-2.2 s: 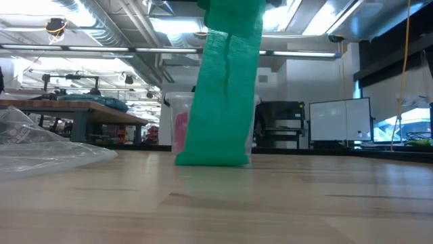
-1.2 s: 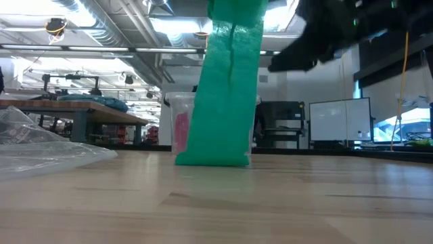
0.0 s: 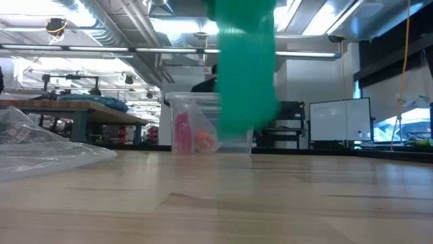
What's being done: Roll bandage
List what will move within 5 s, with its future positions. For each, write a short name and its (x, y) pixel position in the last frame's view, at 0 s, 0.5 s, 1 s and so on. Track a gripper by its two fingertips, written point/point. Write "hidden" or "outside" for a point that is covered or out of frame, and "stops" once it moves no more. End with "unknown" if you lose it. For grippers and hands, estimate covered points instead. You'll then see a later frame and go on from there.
green elastic bandage: (246, 60) (247, 11) (246, 1) (248, 12) (247, 18) (246, 16) (245, 21) (235, 27) (228, 69) (242, 76) (262, 76)
robot's left gripper: outside (219, 0)/(219, 0) outside outside (211, 7)/(210, 6) outside outside (206, 4)/(205, 3) (203, 10)/(203, 9) outside outside
robot's right gripper: outside outside outside (251, 38)/(260, 40) (260, 56)/(271, 63) (254, 43)/(267, 46) (253, 59)/(262, 59) (242, 33)/(252, 35) (261, 49)/(269, 61) (294, 8)/(287, 25) (279, 10)/(275, 27)

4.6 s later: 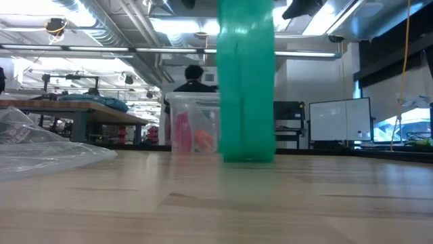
green elastic bandage: (246, 75) (266, 76) (267, 77) (264, 76) (260, 77) (256, 77) stops
robot's right gripper: (290, 1)/(283, 19) (281, 14)/(276, 31) outside/(267, 11) (257, 10)/(257, 11) (257, 15)/(257, 15) (251, 26)/(251, 27) (247, 7)/(247, 14) (262, 27)/(259, 37) (258, 42)/(255, 52) (237, 43)/(236, 50) (241, 61)/(241, 62)

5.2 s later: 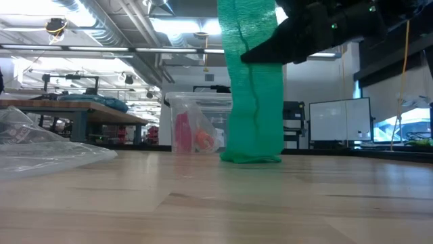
green elastic bandage: (253, 76) (276, 74) (285, 52) (290, 24) (260, 21) (242, 12) (237, 16) (225, 38) (226, 56) (235, 62) (238, 60)
robot's left gripper: outside outside outside outside (223, 2)/(223, 3) outside outside (213, 16)/(213, 16) (221, 23)/(221, 23) (218, 40)/(218, 40) (217, 45)/(217, 44)
robot's right gripper: (241, 59)/(241, 59) (262, 33)/(262, 33) outside outside outside outside (211, 33)/(214, 36) (207, 47)/(214, 57) (210, 47)/(217, 59) (215, 47)/(221, 58) (208, 27)/(217, 38)

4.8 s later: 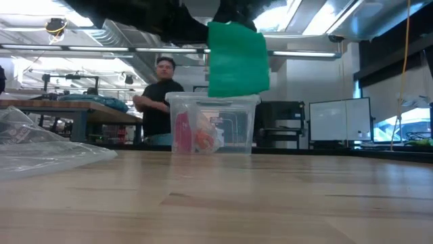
green elastic bandage: (237, 60) (239, 61) (238, 63) (233, 69) (231, 71) (234, 67) (237, 64) (236, 65) (237, 51) (244, 37) (253, 29)
robot's left gripper: (219, 38)/(218, 38) (217, 45)/(217, 45) (217, 45)/(217, 45) (216, 47)/(216, 47) (216, 46)/(216, 45) (218, 38)/(218, 38) (218, 38)/(218, 38) (218, 39)/(218, 38) (218, 39)/(218, 39) outside outside
robot's right gripper: (210, 31)/(219, 41) (207, 18)/(217, 29) (218, 21)/(224, 39) (251, 12)/(257, 29) (260, 5)/(262, 20) outside/(277, 19) (280, 57)/(274, 76) (263, 51)/(260, 60) outside (254, 44)/(255, 45) (265, 31)/(268, 42)

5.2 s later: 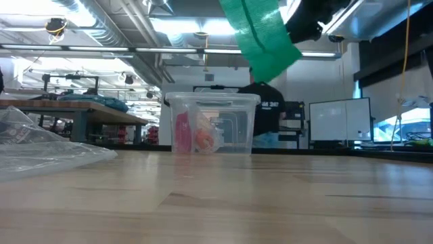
green elastic bandage: (257, 26) (233, 73) (233, 73) (229, 73) (229, 73) (229, 73) (228, 74) (228, 74) (232, 74) (247, 59) (271, 23)
robot's right gripper: (282, 32)/(282, 45) (290, 50)/(288, 63) (283, 25)/(277, 44) (250, 55)/(248, 73) (242, 43)/(239, 58) (216, 58)/(217, 73) (217, 71)/(217, 72) (220, 82)/(220, 82) (217, 67)/(217, 67) outside outside

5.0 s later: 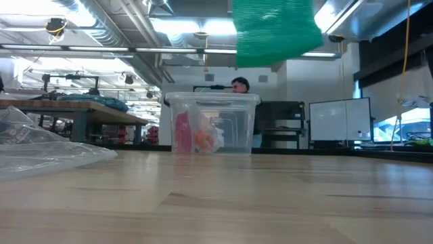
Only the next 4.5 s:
green elastic bandage: (271, 23) (229, 3) (234, 8) (233, 21) (232, 33) (236, 39) (234, 48) (232, 55) (231, 67) (238, 53)
robot's left gripper: outside (209, 2)/(209, 2) (214, 10)/(214, 11) (216, 14)/(216, 14) (218, 21)/(217, 22) (214, 38)/(214, 38) (212, 46)/(212, 47) (211, 51)/(211, 51) (211, 51)/(211, 51) (219, 34)/(219, 34)
robot's right gripper: outside outside outside (212, 26)/(212, 26) (207, 54)/(212, 62) (221, 42)/(228, 54) (214, 46)/(222, 57) (212, 52)/(221, 62) (244, 16)/(248, 29) (277, 9)/(276, 23)

